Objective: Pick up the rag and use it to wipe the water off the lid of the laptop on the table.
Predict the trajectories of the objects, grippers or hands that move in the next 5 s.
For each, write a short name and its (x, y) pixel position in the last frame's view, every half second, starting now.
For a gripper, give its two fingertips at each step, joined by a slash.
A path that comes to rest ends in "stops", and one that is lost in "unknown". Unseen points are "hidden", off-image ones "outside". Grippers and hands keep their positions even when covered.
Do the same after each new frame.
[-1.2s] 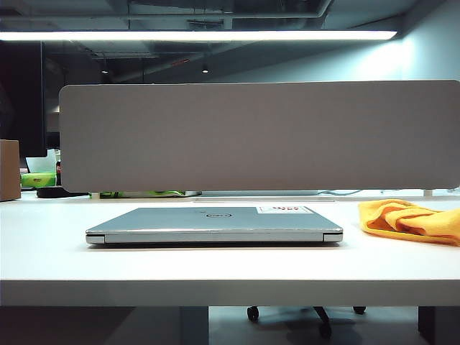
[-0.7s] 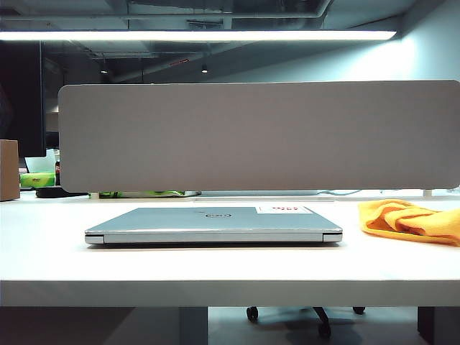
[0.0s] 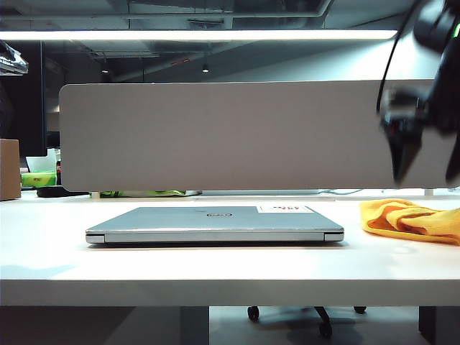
yellow rag: (412, 222) (395, 209) (318, 168) (228, 170) (247, 195) (355, 176) (400, 216) (399, 223) stops
right black gripper: (397, 185)/(448, 183) (385, 204)/(420, 200) (316, 145)/(324, 144) (219, 160)/(228, 160) (230, 193)/(239, 192) (336, 154)/(347, 148) (373, 123)/(421, 111) (417, 90)/(449, 81) outside outside (454, 78)/(459, 72)

